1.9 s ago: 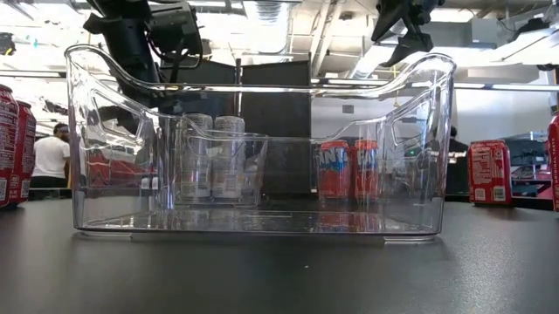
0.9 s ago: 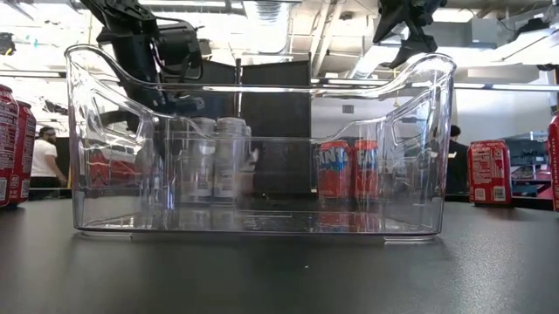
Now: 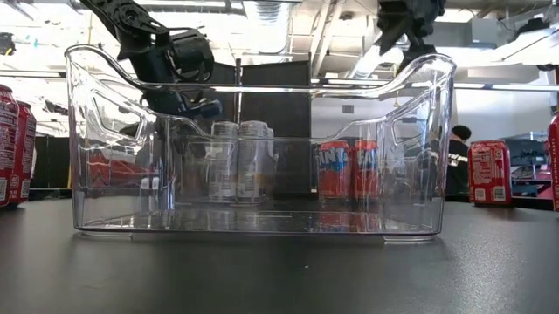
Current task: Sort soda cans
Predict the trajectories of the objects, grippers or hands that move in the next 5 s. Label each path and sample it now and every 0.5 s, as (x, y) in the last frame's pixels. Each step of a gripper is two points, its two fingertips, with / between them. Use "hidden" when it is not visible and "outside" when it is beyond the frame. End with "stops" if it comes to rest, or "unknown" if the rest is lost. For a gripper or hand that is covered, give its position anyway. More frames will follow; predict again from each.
clear bin of Fanta cans: (367, 172) (367, 172) (367, 172) (368, 172) (369, 172) (381, 171) (365, 171) (355, 171) stops
orange Fanta can: (335, 170) (335, 170) (335, 170) (335, 170) (335, 170) (332, 170) (324, 170) stops
orange Fanta can: (367, 170) (367, 170) (367, 170) (367, 170) (368, 170) (381, 170) (378, 169) (371, 169) stops
robot's left gripper: (190, 165)/(190, 165) (191, 142)/(198, 139) (179, 129)/(188, 125) (180, 124)/(190, 119) (182, 122)/(191, 118) (184, 117)/(192, 111) (185, 111)/(194, 106) (186, 110)/(194, 103) (186, 103)/(193, 97) (182, 71)/(184, 68) (172, 70)/(172, 70)
robot's right gripper: (378, 57)/(395, 80) (417, 111)/(419, 126) (430, 150)/(426, 150) (437, 158)/(434, 156) (434, 156)/(434, 156) (401, 141)/(404, 145) (333, 140)/(337, 145) (306, 127)/(311, 132) (304, 99)/(314, 111) (358, 62)/(365, 68) (401, 96)/(402, 96)

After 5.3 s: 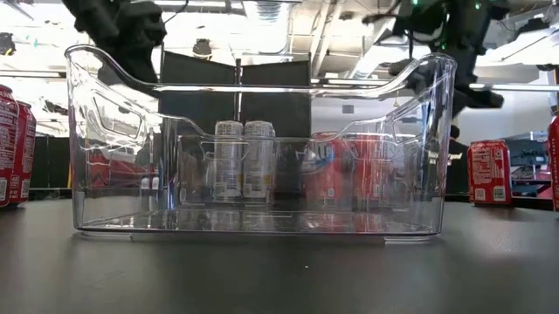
silver soda can: (228, 161) (228, 161) (228, 161) (228, 161) (225, 161) (219, 161) stops
silver soda can: (259, 162) (259, 162) (259, 162) (259, 162) (256, 162) (248, 162) stops
clear bin of Fanta cans: (355, 171) (355, 171) (343, 171) (331, 172) (321, 172) (314, 172) stops
orange Fanta can: (321, 170) (321, 170) (313, 170) (306, 170) (299, 170) (291, 170) stops
orange Fanta can: (371, 169) (371, 169) (361, 170) (350, 170) (340, 170) (331, 170) stops
robot's left gripper: (163, 95)/(163, 94) (158, 111)/(158, 111) (173, 113)/(173, 113) (179, 124)/(179, 124) (184, 122)/(184, 122) (191, 117)/(191, 117) (194, 106)/(194, 106) (185, 138)/(185, 138) (212, 159)/(212, 159) (222, 156)/(222, 156) (243, 109)/(243, 109)
robot's right gripper: (426, 138)/(427, 138) (422, 154)/(423, 155) (395, 168)/(396, 169) (376, 182)/(376, 182) (358, 178)/(358, 179) (345, 176)/(345, 176) (351, 145)/(351, 145) (355, 124)/(356, 125) (357, 126)/(358, 127) (365, 135)/(365, 136) (345, 169)/(346, 170)

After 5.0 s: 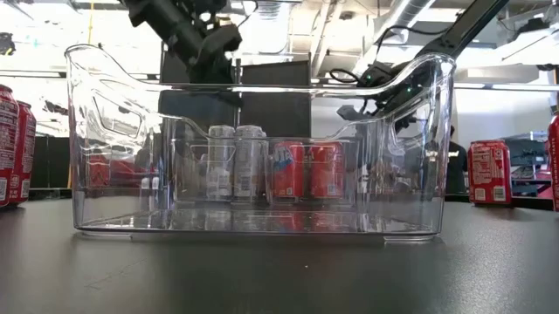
robot's left gripper: (243, 109)/(243, 109) (241, 70)/(241, 70) (200, 59)/(200, 59) (171, 78)/(171, 78) (185, 82)/(186, 79) (244, 86)/(253, 71) (255, 80)/(265, 64) (253, 76)/(261, 62) (263, 70)/(271, 56) (270, 62)/(277, 48) (281, 49)/(291, 25)
robot's right gripper: (345, 169)/(346, 170) (338, 171)/(339, 171) (347, 128)/(347, 129) (375, 89)/(376, 90) (465, 86)/(473, 97) (524, 57)/(538, 76) (488, 75)/(501, 89) (535, 61)/(541, 76) (554, 67)/outside outside outside

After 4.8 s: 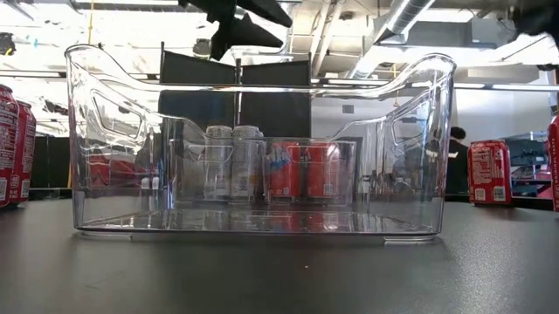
red Coca-Cola can: (556, 162) (553, 160) (555, 161) (555, 161) (536, 160) (442, 154) (351, 156) (327, 162) (321, 161) (322, 162) (326, 163)
robot's left gripper: (283, 44)/(290, 26) (280, 50)/(292, 23) (282, 48)/(292, 20) (283, 47)/(292, 13) (282, 48)/(293, 13) (282, 49)/(292, 17) (282, 79)/(295, 53) (283, 83)/(295, 58) (302, 112)/(312, 98) (316, 132)/(329, 119) (323, 134)/(336, 120)
robot's right gripper: outside outside (551, 93)/outside (547, 119)/outside (546, 134)/outside (415, 122)/(439, 135) (337, 131)/(351, 138) (313, 109)/(328, 123) (373, 33)/(389, 62) (402, 40)/(422, 71) (400, 40)/(422, 71)

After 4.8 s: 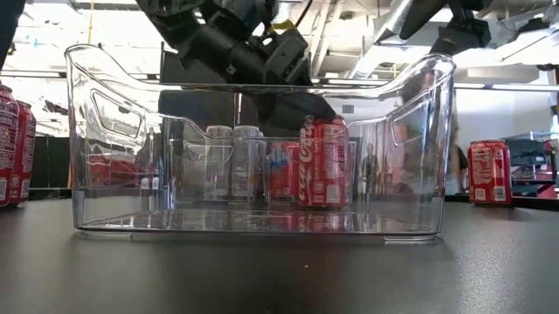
red Coca-Cola can: (324, 162) (329, 164) (309, 140) (288, 115) (270, 117) (253, 118) (235, 120) (211, 135) (187, 151) stops
robot's left gripper: (319, 132)/(331, 120) (327, 142)/(340, 128) (324, 143)/(338, 129) (297, 94)/(310, 79) (267, 24)/outside (244, 4)/outside (238, 79)/(268, 60) (209, 102)/(239, 90) (191, 123)/(231, 109) (192, 90)/(231, 62) (205, 38)/outside
robot's right gripper: (400, 40)/(421, 72) (401, 39)/(422, 71) (401, 38)/(422, 70) (401, 38)/(421, 70) (401, 46)/(419, 72) (397, 50)/(415, 75) (397, 49)/(415, 75) (399, 49)/(415, 75) (398, 52)/(413, 77) (407, 81)/(436, 95) (443, 113)/(482, 109)

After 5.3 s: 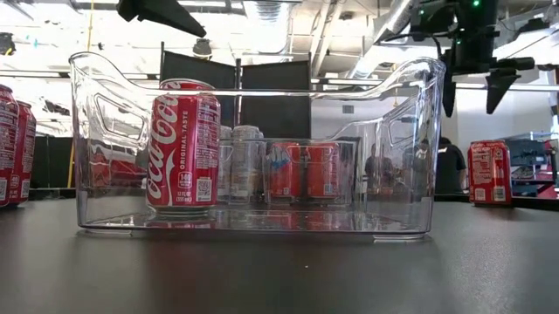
red Coca-Cola can: (489, 173) (489, 173) (483, 173) (484, 173) (464, 157) (413, 144) (351, 151) (312, 163) (308, 161) stops
robot's left gripper: (208, 33)/outside (210, 31)/outside (211, 32)/(232, 3) (211, 32)/(233, 3) (211, 32)/(233, 3) (219, 32)/(241, 1) (223, 38)/(244, 13) (222, 40)/(242, 14) (221, 61)/(238, 38) (270, 80)/(283, 57) (302, 111)/(315, 93)
robot's right gripper: (449, 118)/(490, 114) (463, 149)/(510, 145) (457, 156)/(501, 154) (462, 156)/(498, 154) (446, 137)/(478, 137) (403, 118)/(434, 130) (330, 113)/(356, 122) (297, 134)/(320, 137) (291, 103)/(321, 115) (342, 26)/(367, 52) (402, 13)/(428, 42)

